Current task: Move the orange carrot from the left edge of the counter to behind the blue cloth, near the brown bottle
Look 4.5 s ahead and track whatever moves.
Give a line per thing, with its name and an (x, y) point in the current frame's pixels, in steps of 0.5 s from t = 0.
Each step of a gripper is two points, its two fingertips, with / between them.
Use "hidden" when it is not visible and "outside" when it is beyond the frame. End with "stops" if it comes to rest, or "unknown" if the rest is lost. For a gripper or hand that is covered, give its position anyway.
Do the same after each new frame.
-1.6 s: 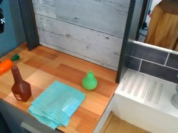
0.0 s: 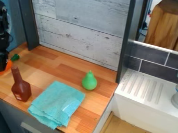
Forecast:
orange toy carrot: (5, 66) (4, 66) (6, 62) (10, 51) (27, 52) (34, 58) (40, 64) (43, 67) stops
black robot gripper: (0, 64)/(2, 71) (0, 67)/(2, 73) (0, 65)/(5, 70) (1, 54)/(10, 59) (17, 56)/(25, 60) (24, 61)/(32, 65) (31, 67)/(39, 71) (31, 64)/(43, 68) (26, 36)/(41, 40) (18, 38)/(34, 43)

